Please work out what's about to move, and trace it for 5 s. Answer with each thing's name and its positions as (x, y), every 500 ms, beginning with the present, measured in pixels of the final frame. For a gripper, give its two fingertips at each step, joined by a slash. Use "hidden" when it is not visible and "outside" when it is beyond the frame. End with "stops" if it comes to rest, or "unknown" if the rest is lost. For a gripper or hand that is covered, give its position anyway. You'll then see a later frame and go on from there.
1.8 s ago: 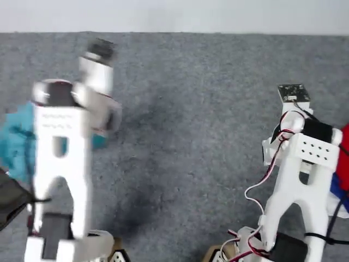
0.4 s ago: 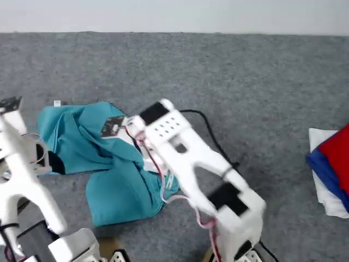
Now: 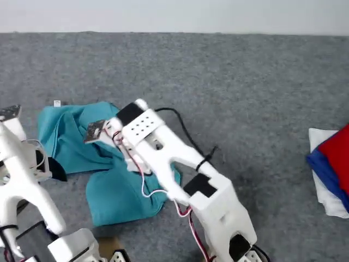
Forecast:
teal T-shirt: (107, 161) (109, 161) (109, 161) (109, 161) (109, 161) (109, 161) (116, 154) (134, 138) (161, 130) (164, 130) (166, 130)
left gripper: (67, 181)/(61, 179) (76, 194)/(70, 192) (77, 197)/(71, 194) (70, 202)/(64, 200) (60, 209)/(54, 208) (57, 212)/(51, 211) (59, 213)/(53, 213) (64, 217)/(58, 217) (68, 201)/(62, 200) (101, 166)/(90, 165) (135, 131)/(118, 130)
right gripper: (136, 165)/(142, 172) (149, 152)/(153, 155) (204, 124)/(213, 133) (161, 135)/(170, 145) (123, 150)/(131, 158) (118, 156)/(123, 161) (139, 144)/(143, 147) (173, 115)/(177, 118) (207, 108)/(210, 111) (221, 115)/(226, 122) (235, 122)/(242, 133)

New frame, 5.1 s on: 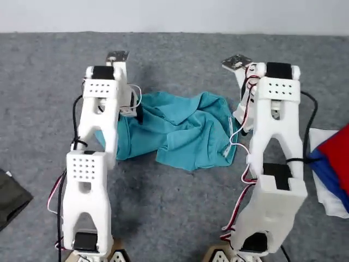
teal T-shirt: (166, 130) (166, 130) (163, 135) (156, 147) (148, 150) (145, 150) (145, 151) (145, 151) (145, 151) (146, 151) (154, 159)
left gripper: (141, 124)/(123, 123) (133, 122)/(124, 121) (122, 141)/(118, 141) (106, 193)/(101, 193) (83, 198)/(78, 199) (51, 193)/(42, 195) (31, 200)/(17, 201) (31, 200)/(17, 201) (31, 199)/(21, 203) (32, 198)/(26, 205) (32, 198)/(26, 205)
right gripper: (238, 123)/(245, 135) (238, 123)/(245, 135) (237, 123)/(245, 135) (234, 123)/(242, 135) (198, 126)/(207, 136) (173, 135)/(183, 145) (172, 155)/(184, 165) (166, 180)/(178, 189) (161, 180)/(169, 187) (170, 172)/(175, 176) (183, 207)/(188, 210)

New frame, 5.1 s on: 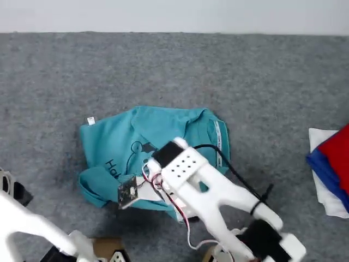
teal T-shirt: (156, 162) (157, 166) (157, 166) (157, 166) (157, 166) (157, 166) (159, 165) (163, 163) stops
left gripper: (32, 198)/(26, 205) (31, 198)/(26, 205) (31, 198)/(26, 205) (31, 198)/(26, 205) (31, 198)/(26, 205) (35, 203)/(29, 207) (37, 209)/(31, 210) (34, 209)/(28, 211) (45, 186)/(37, 187) (96, 134)/(83, 132) (115, 137)/(103, 134)
right gripper: (186, 218)/(191, 221) (182, 191)/(193, 200) (172, 152)/(183, 158) (155, 143)/(166, 149) (147, 145)/(156, 151) (157, 133)/(162, 136) (182, 108)/(186, 110) (216, 83)/(220, 86) (214, 93)/(221, 99) (217, 118)/(227, 127) (221, 142)/(230, 153)

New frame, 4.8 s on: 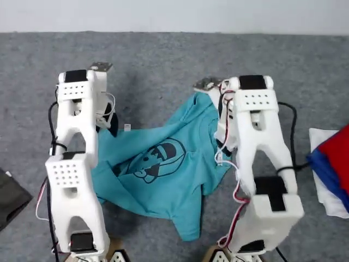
teal T-shirt: (163, 163) (163, 163) (161, 160) (160, 157) (159, 157) (161, 156) (167, 160) (170, 162) stops
left gripper: (116, 136)/(99, 133) (113, 138)/(110, 136) (95, 120)/(91, 119) (77, 101)/(71, 102) (67, 103)/(60, 102) (65, 132)/(56, 131) (81, 171)/(71, 167) (109, 194)/(97, 191) (125, 210)/(111, 206) (132, 226)/(117, 220) (135, 217)/(124, 213)
right gripper: (220, 144)/(230, 156) (222, 140)/(231, 150) (220, 150)/(229, 161) (217, 160)/(228, 172) (204, 178)/(214, 188) (217, 177)/(224, 183) (239, 179)/(244, 183) (242, 174)/(249, 181) (240, 169)/(248, 178) stops

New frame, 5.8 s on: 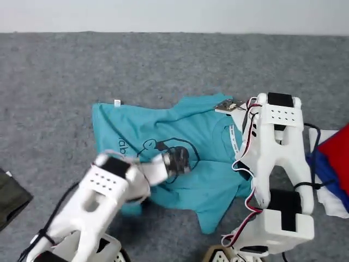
teal T-shirt: (172, 157) (172, 146) (172, 139) (170, 138) stops
left gripper: (140, 202)/(135, 202) (128, 152)/(123, 154) (123, 115)/(117, 120) (101, 115)/(87, 115) (60, 127)/(47, 125) (33, 138)/(21, 135) (27, 145)/(15, 143) (29, 143)/(17, 142) (87, 139)/(74, 136) (145, 154)/(134, 146) (157, 154)/(149, 148)
right gripper: (240, 170)/(248, 180) (239, 170)/(248, 180) (226, 169)/(235, 179) (198, 175)/(209, 182) (183, 189)/(195, 195) (176, 193)/(187, 198) (181, 182)/(188, 186) (185, 176)/(191, 180) (208, 166)/(214, 170) (214, 165)/(219, 169) (215, 165)/(220, 169)

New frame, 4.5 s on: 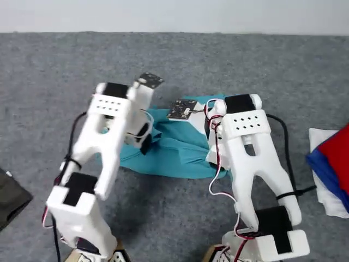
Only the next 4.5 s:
teal T-shirt: (169, 138) (169, 138) (170, 137) (172, 136) (173, 134) (174, 133) (172, 133) (169, 133) stops
left gripper: (145, 154)/(134, 146) (157, 154)/(149, 148) (137, 144)/(130, 140) (116, 134)/(111, 132) (105, 128)/(101, 127) (105, 126)/(101, 125) (100, 125)/(96, 125) (95, 121)/(90, 120) (95, 117)/(80, 115) (73, 122)/(59, 118)
right gripper: (214, 165)/(219, 169) (215, 165)/(220, 169) (216, 155)/(221, 159) (217, 146)/(222, 150) (218, 130)/(222, 134) (217, 112)/(221, 116) (216, 106)/(222, 112) (209, 113)/(216, 121) (194, 119)/(203, 128) (192, 118)/(200, 125)

